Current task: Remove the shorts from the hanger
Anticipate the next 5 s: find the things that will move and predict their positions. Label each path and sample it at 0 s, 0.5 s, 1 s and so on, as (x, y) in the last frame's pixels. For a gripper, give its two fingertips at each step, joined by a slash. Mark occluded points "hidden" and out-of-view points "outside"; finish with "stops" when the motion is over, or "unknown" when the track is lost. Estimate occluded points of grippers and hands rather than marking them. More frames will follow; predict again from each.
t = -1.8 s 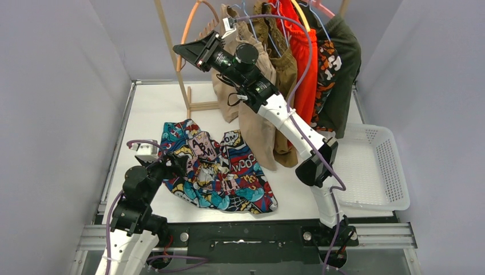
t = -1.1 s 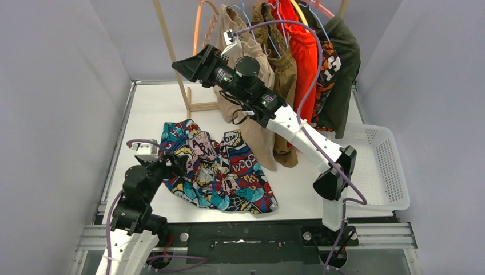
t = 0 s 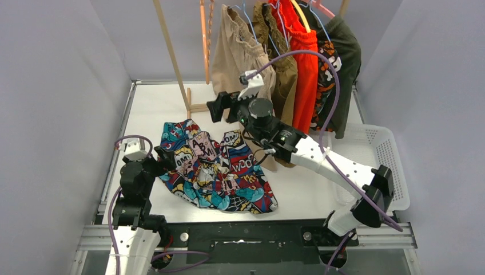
colorful comic-print shorts: (217, 169) (217, 169) (215, 169) (214, 169) (218, 170) (229, 166) (223, 179) (218, 191) (218, 190) (222, 186) (255, 161)
robot's right gripper: (209, 102)/(230, 97) (207, 166)/(224, 148) (210, 185)/(221, 166) (210, 183)/(221, 168) (227, 169)/(228, 168) (225, 167)/(226, 165) (211, 151)/(212, 150) (217, 192)/(234, 179) (215, 196)/(233, 185) (235, 188)/(237, 187) (258, 159)/(261, 159)

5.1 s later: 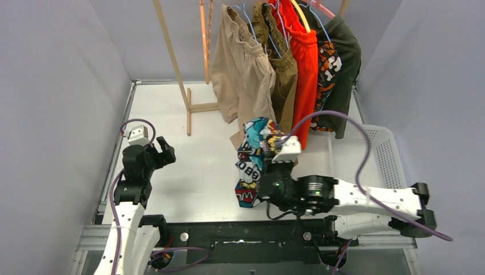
colorful comic-print shorts: (259, 158) (301, 154) (343, 137) (366, 132) (359, 152) (359, 153) stops
robot's right gripper: (266, 156)/(269, 156) (308, 151)/(310, 151) (357, 130)/(360, 131) (371, 130)/(373, 131) (377, 141)/(379, 143) (361, 150)/(363, 152) (351, 135)/(363, 143) (341, 146)/(354, 155) (351, 132)/(365, 147) (336, 114)/(349, 124) (315, 110)/(327, 109)

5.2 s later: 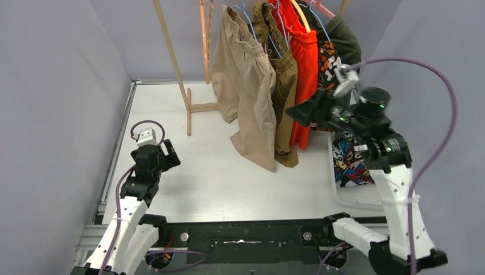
beige shorts: (245, 88) (245, 88) (244, 87) (243, 84) (240, 83) (237, 84) (239, 86) (245, 92) (252, 98) (251, 89) (255, 84)
light blue wire hanger: (246, 27) (246, 27) (245, 27) (242, 24) (241, 20) (239, 19) (242, 20) (246, 22) (250, 24) (249, 16) (255, 11)
robot's right gripper: (287, 110)/(300, 108) (259, 90)/(277, 86) (246, 66)/(267, 60) (251, 62)/(259, 59) (248, 60)/(250, 59) (247, 50)/(247, 50) (252, 47)/(253, 47) (260, 41)/(260, 41) (263, 44)/(263, 44) (260, 30)/(261, 30) (267, 33)/(268, 33)

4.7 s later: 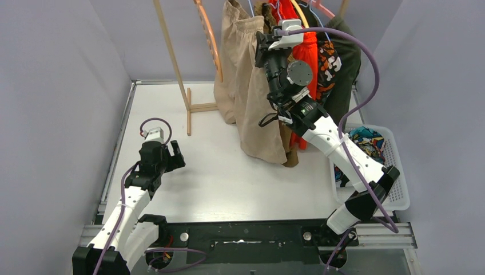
beige shorts: (250, 84) (260, 84) (264, 147) (246, 152) (229, 157) (218, 161) (214, 166) (212, 168) (209, 166) (205, 163) (203, 166)
light blue wire hanger: (248, 12) (261, 11) (253, 111) (236, 131) (218, 150) (206, 158) (200, 165) (197, 168) (190, 156) (182, 139) (180, 136)
robot's left gripper: (163, 161)/(181, 156) (162, 161)/(181, 156) (162, 160)/(180, 155) (166, 156)/(184, 152) (177, 151)/(194, 151) (193, 151)/(206, 155) (194, 151)/(204, 153) (194, 150)/(196, 151) (195, 151)/(195, 151) (185, 126)/(185, 126) (177, 105)/(177, 105)
robot's right gripper: (260, 32)/(260, 32) (278, 34)/(278, 34) (279, 122)/(279, 122) (256, 164)/(257, 164) (242, 168)/(242, 168) (234, 179)/(234, 179) (229, 184)/(230, 183) (227, 186)/(227, 186) (227, 187)/(227, 187) (222, 178)/(233, 172) (224, 154)/(237, 148)

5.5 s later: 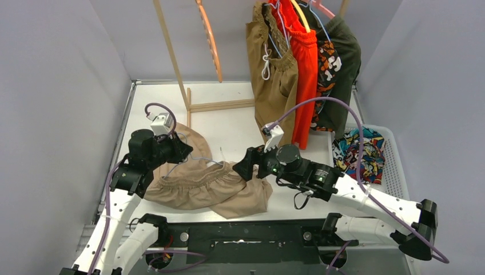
light blue wire hanger: (193, 164) (193, 172) (194, 171) (194, 168) (196, 159) (197, 150) (199, 149) (205, 151) (209, 159) (208, 162) (207, 164)
robot's left gripper: (191, 147)/(191, 147) (193, 156)/(193, 156) (193, 156)/(193, 156) (192, 154)/(192, 154) (189, 123)/(189, 123) (191, 121)/(191, 121) (183, 127)/(183, 127) (188, 130)/(188, 130) (192, 139)/(192, 139) (194, 143)/(194, 143) (197, 147)/(197, 147)
robot's right gripper: (234, 166)/(249, 160) (224, 173)/(238, 168) (222, 173)/(232, 168) (235, 167)/(236, 167) (224, 155)/(230, 151) (232, 150)/(232, 150) (268, 148)/(269, 147) (254, 168)/(256, 168) (262, 164)/(276, 159) (247, 168)/(262, 160) (235, 182)/(245, 169)

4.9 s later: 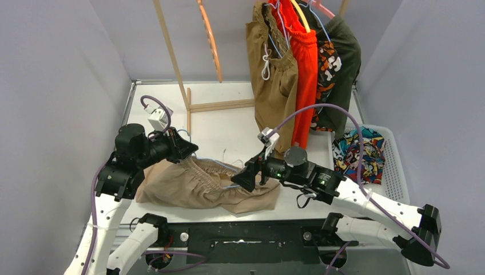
light blue wire hanger: (206, 165) (208, 161) (214, 156) (233, 145) (258, 128) (255, 93) (238, 53) (227, 30) (222, 30) (225, 31) (234, 28)
robot's left gripper: (197, 145)/(197, 145) (197, 147)/(197, 147) (190, 149)/(201, 152) (185, 158)/(197, 158) (168, 155)/(186, 152) (165, 157)/(184, 153) stops
robot's right gripper: (233, 177)/(245, 164) (244, 183)/(247, 179) (251, 182)/(251, 181) (266, 174)/(266, 174) (280, 166)/(280, 166) (271, 137)/(272, 137) (251, 102)/(251, 102) (234, 76)/(234, 76) (234, 76)/(234, 76) (240, 75)/(241, 75) (247, 73)/(247, 73)

